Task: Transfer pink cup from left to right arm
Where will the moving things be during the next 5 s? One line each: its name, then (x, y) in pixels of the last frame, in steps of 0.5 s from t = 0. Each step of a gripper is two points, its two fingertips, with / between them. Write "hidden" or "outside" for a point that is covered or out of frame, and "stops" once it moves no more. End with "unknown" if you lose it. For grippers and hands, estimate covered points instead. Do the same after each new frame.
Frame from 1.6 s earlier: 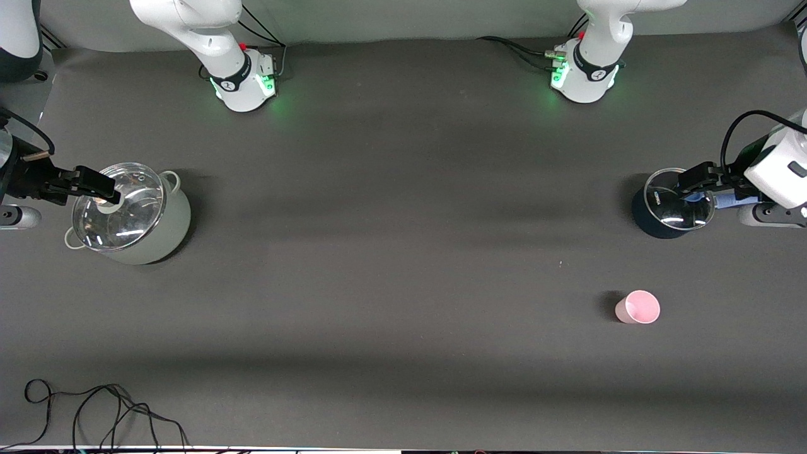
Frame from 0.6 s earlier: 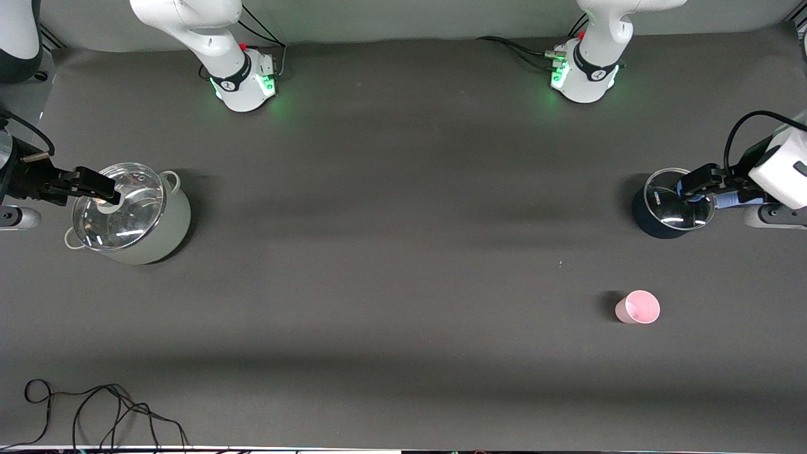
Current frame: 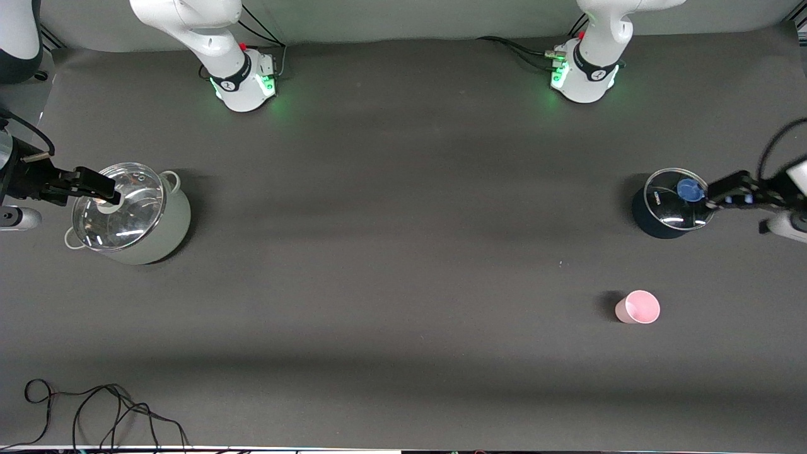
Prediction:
robot's left gripper: (704, 214)/(757, 231) (744, 254)/(783, 289) (742, 279)/(769, 319) (718, 290)/(740, 331) (684, 296)/(705, 332) (665, 298)/(687, 331) (650, 298)/(670, 331) (641, 290)/(656, 324) (638, 286)/(651, 320) (627, 290)/(639, 324) (627, 292)/(639, 326)

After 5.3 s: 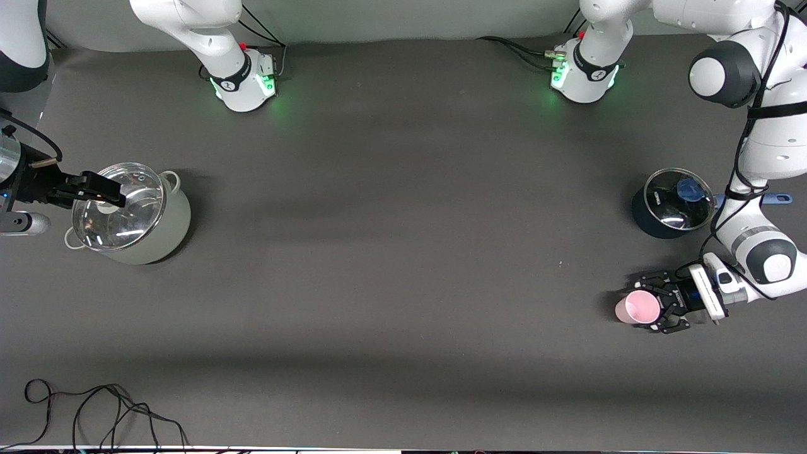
pink cup: (638, 306) (637, 319) (635, 332) (621, 331) (552, 276) (474, 228) (439, 199) stops
robot's left gripper: (625, 294)/(637, 327) (624, 302)/(633, 324) (630, 318)/(641, 344) (605, 323)/(621, 351) (535, 268)/(554, 295) (461, 223)/(481, 249) (428, 195)/(449, 219) stops
robot's right gripper: (74, 204)/(122, 202) (74, 204)/(122, 202) (74, 204)/(122, 202) (75, 204)/(122, 202) (105, 197)/(146, 205) (170, 177)/(202, 198) (276, 164)/(302, 197) (359, 142)/(378, 179) (390, 138)/(407, 175) (415, 159)/(434, 194) (417, 168)/(437, 203)

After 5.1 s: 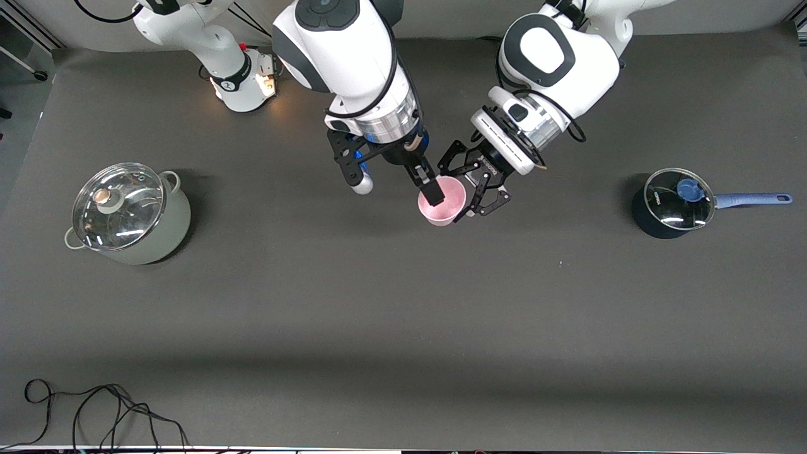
pink cup: (441, 201) (440, 200) (438, 201) (412, 216) (341, 240) (266, 254) (228, 264) (222, 270) stops
robot's left gripper: (431, 197)/(452, 221) (430, 196)/(451, 220) (431, 196)/(453, 221) (433, 192)/(465, 227) (473, 226)/(504, 262) (503, 230)/(527, 269) (535, 219)/(553, 259) (556, 211)/(576, 245) (587, 211)/(615, 240) (628, 201)/(665, 225) (677, 181)/(727, 194)
robot's right gripper: (419, 172)/(436, 203) (429, 189)/(432, 193) (429, 189)/(431, 192) (412, 205)/(414, 208) (331, 232)/(334, 234) (242, 246)/(245, 248) (213, 260)/(217, 262) (210, 267)/(213, 268) (209, 273)/(212, 274) (194, 268)/(213, 273) (142, 238)/(176, 246)

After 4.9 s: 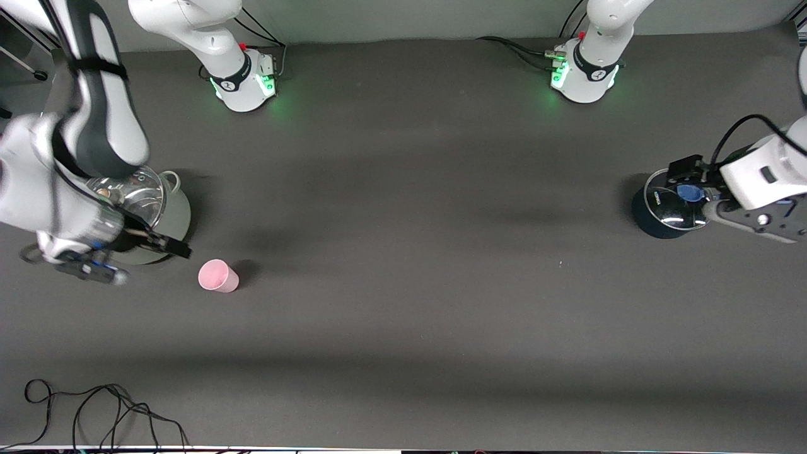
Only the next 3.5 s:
robot's left gripper: (669, 185)/(718, 200) (700, 178)/(755, 187) (692, 187)/(749, 194) (696, 195)/(751, 199) (684, 196)/(740, 200) (687, 194)/(742, 198) (683, 195)/(737, 199) (679, 197)/(732, 201)
robot's right gripper: (152, 245)/(186, 253) (88, 198)/(130, 205) (72, 187)/(116, 195) (77, 189)/(121, 196) (66, 189)/(110, 195) (59, 168)/(104, 171) (69, 159)/(115, 160) (75, 159)/(120, 160)

